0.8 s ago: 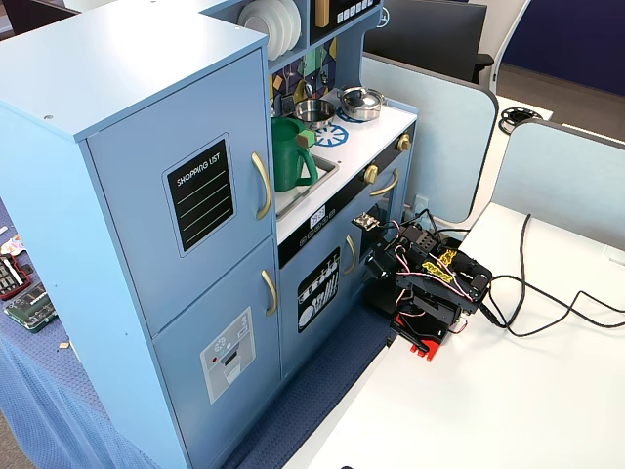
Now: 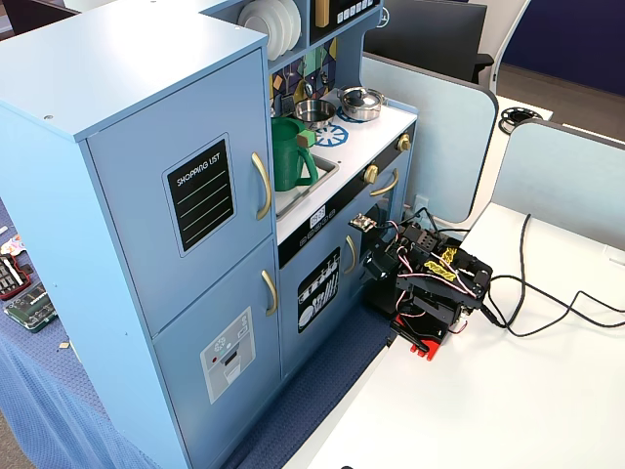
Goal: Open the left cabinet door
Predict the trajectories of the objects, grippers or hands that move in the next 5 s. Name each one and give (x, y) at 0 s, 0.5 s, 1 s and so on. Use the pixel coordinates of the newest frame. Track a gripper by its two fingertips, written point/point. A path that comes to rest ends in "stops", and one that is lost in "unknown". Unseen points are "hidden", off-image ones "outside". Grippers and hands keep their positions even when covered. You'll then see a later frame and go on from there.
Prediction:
blue cabinet door with shopping list: (192, 186) (192, 186) (192, 186) (192, 186) (199, 190) (206, 195) (212, 198) (212, 198) (220, 207) (228, 215) (228, 215)
black robot gripper: (359, 282)/(356, 272) (331, 260)/(328, 243) (302, 237)/(300, 215) (273, 215)/(271, 187) (288, 220)/(285, 192) (303, 225)/(299, 197) (315, 222)/(311, 197) (307, 209)/(309, 189) (314, 228)/(312, 204) (333, 251)/(329, 229) (350, 273)/(347, 262)

